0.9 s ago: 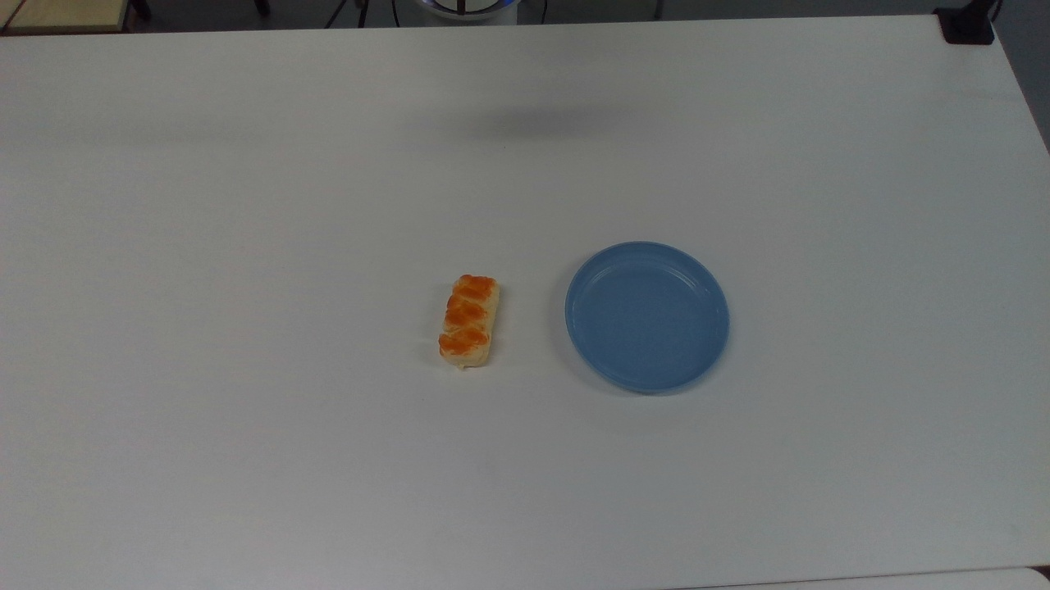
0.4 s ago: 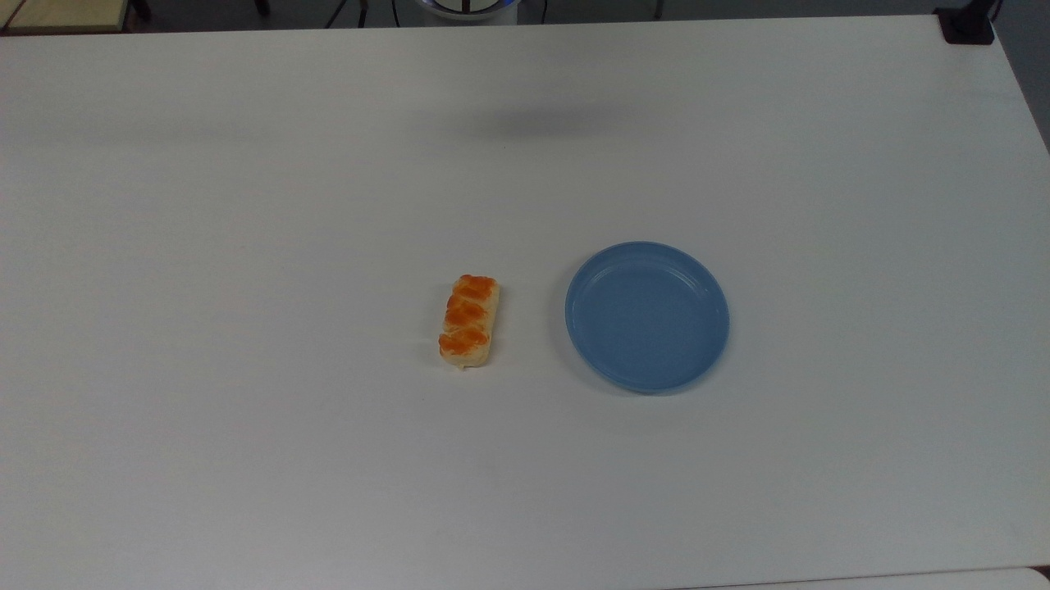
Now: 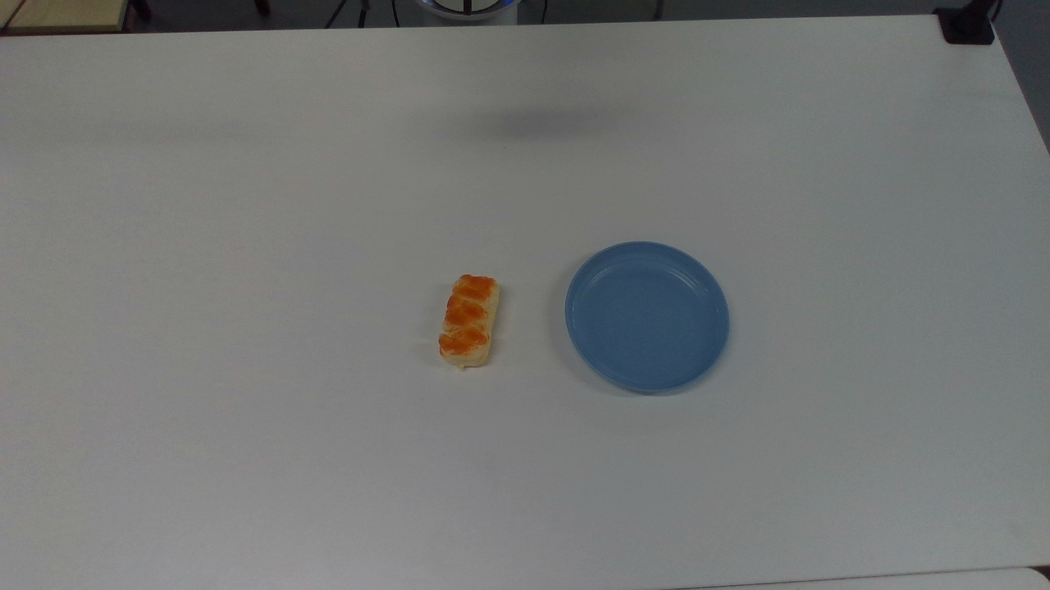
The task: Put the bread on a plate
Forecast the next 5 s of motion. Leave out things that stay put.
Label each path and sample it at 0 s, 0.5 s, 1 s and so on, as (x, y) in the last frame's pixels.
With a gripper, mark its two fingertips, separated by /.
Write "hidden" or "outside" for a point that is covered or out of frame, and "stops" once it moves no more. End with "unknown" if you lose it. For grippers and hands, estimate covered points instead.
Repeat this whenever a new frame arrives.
golden bread loaf: (469, 321) (469, 321) (469, 321) (469, 321) (469, 322) (469, 325) (490, 313) (598, 287) (632, 297) stops
gripper: (371, 2)/(463, 9) (373, 50)/(464, 55) (383, 180)/(465, 185) (428, 270)/(501, 279) (445, 301)/(512, 310) (453, 308)/(492, 312) (464, 302)/(501, 305) (588, 277)/(626, 275) (612, 288)/(652, 285) (598, 291)/(670, 287) (515, 186)/(595, 190)

